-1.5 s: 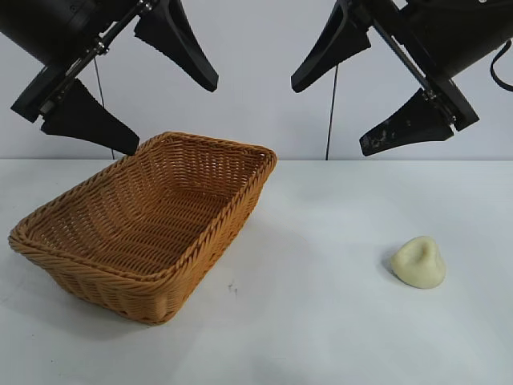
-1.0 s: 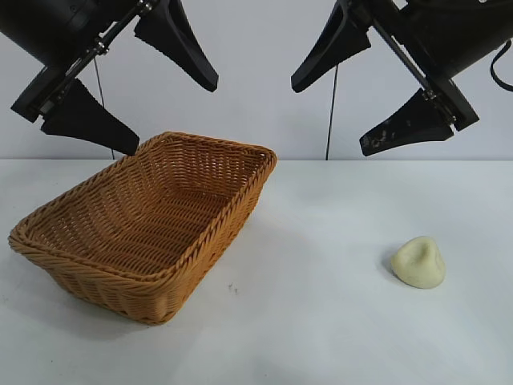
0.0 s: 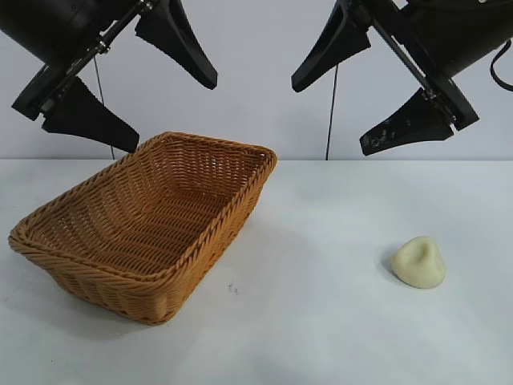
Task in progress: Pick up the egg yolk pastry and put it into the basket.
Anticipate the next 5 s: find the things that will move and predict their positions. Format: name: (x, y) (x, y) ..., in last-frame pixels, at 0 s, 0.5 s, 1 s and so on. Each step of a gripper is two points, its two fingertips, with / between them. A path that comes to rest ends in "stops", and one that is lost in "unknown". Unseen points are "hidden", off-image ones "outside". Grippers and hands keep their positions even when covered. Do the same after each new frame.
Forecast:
brown wicker basket: (146, 225) (146, 225) (146, 225) (146, 225) (146, 225) (146, 225) (146, 225) (149, 226) (172, 231) (202, 227) (216, 210)
robot's left gripper: (137, 127)/(187, 85) (28, 146)/(95, 103) outside/(59, 145) (6, 227)/(72, 167) outside/(63, 192) (69, 304)/(121, 249) (72, 307)/(119, 255) (65, 309)/(95, 279) (94, 281)/(101, 275) (83, 225)/(90, 221) (113, 197)/(120, 195)

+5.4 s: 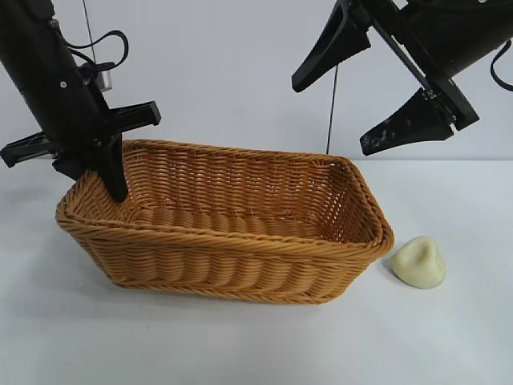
brown wicker basket: (225, 221) (222, 240) (221, 249) stops
robot's left gripper: (120, 210)/(127, 209) (114, 247)/(121, 245) (87, 259)/(137, 245) (63, 183)/(118, 174) (32, 106)/(89, 105) outside/(8, 104) outside outside stops

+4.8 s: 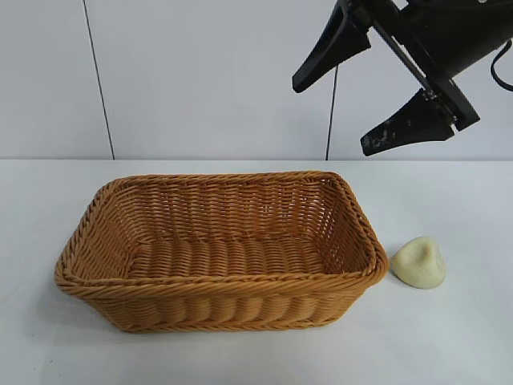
pale yellow egg yolk pastry: (418, 263) (418, 263) (418, 263) (418, 263) (418, 263) (421, 262) (428, 247) (408, 204) (362, 148) (276, 149) (217, 204)
robot's right gripper: (313, 113)/(358, 150) (333, 123)/(382, 152) (424, 127)/(484, 131) (423, 185)/(481, 185) (417, 258)/(473, 256) (431, 270)/(462, 268) (448, 240)/(452, 239) (451, 123)/(455, 123) (352, 128)/(355, 128) (237, 175)/(241, 175) (225, 252)/(228, 251)

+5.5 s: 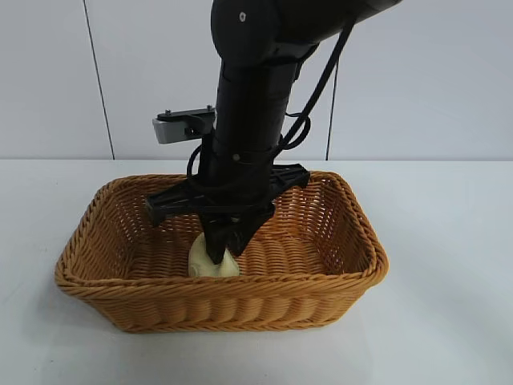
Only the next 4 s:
robot's right gripper: (217, 260)/(260, 247) (237, 153)/(284, 139) (333, 125)/(379, 115) (441, 117)/(492, 113) (484, 120)/outside outside outside stops

